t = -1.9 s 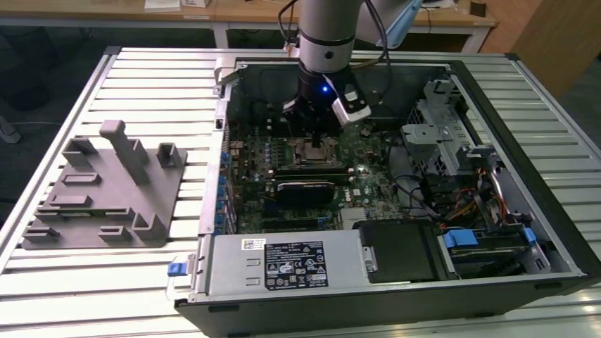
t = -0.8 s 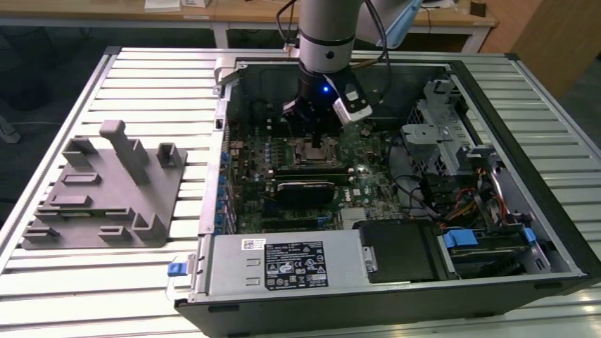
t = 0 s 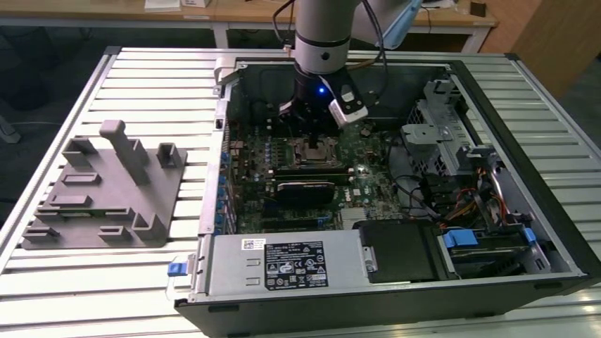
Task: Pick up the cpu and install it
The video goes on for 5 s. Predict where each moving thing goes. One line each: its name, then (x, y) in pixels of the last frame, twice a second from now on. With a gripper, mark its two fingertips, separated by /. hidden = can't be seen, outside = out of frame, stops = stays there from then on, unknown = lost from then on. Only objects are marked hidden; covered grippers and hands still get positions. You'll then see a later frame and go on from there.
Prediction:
gripper: (311, 146)/(311, 146) (307, 146)/(307, 146) (306, 146)/(305, 146) (305, 147)/(305, 147) (303, 148)/(303, 148) (300, 149)/(300, 149) stops

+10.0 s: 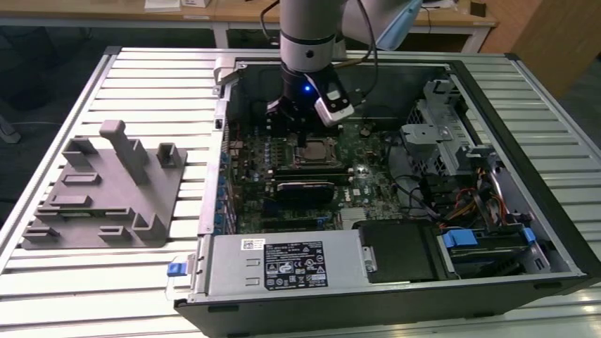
gripper: (302, 144)/(302, 144) (313, 144)/(313, 144) (317, 143)/(316, 143) (317, 140)/(317, 140) (317, 138)/(317, 138) (317, 138)/(317, 138) (317, 138)/(317, 138) (313, 138)/(313, 138) (302, 138)/(302, 138) (294, 139)/(294, 139) (288, 139)/(287, 139)

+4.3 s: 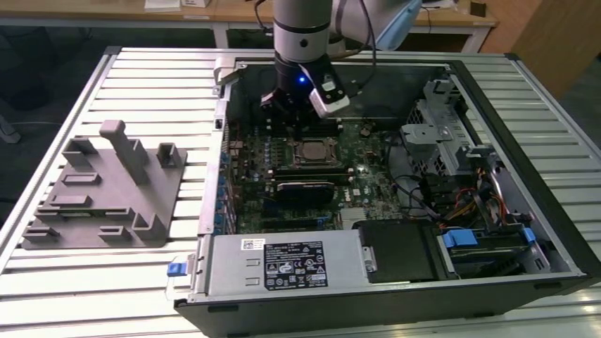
gripper: (297, 139)/(296, 139) (291, 139)/(290, 139) (283, 139)/(283, 139) (278, 139)/(278, 139) (278, 139)/(278, 139) (278, 136)/(278, 136) (278, 134)/(278, 134) (278, 130)/(277, 130) stops

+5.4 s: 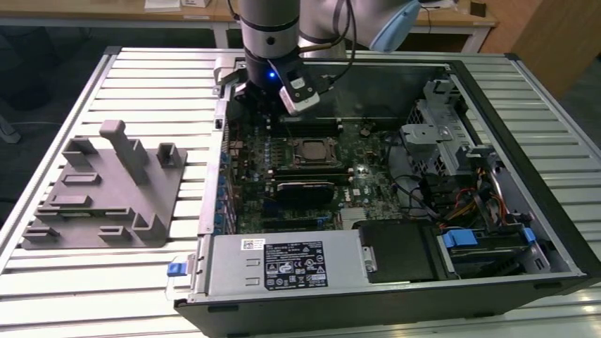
metal CPU socket lever: (285, 132) (285, 132) (285, 131) (285, 131) (286, 130) (287, 129) (290, 128) (297, 128) (306, 130) stops
gripper: (275, 125)/(274, 125) (275, 122)/(274, 122) (275, 120)/(274, 120) (275, 117)/(274, 117) (275, 117)/(274, 117) (278, 117)/(278, 117) (284, 117)/(284, 117) (291, 117)/(291, 117) (298, 118)/(297, 118) stops

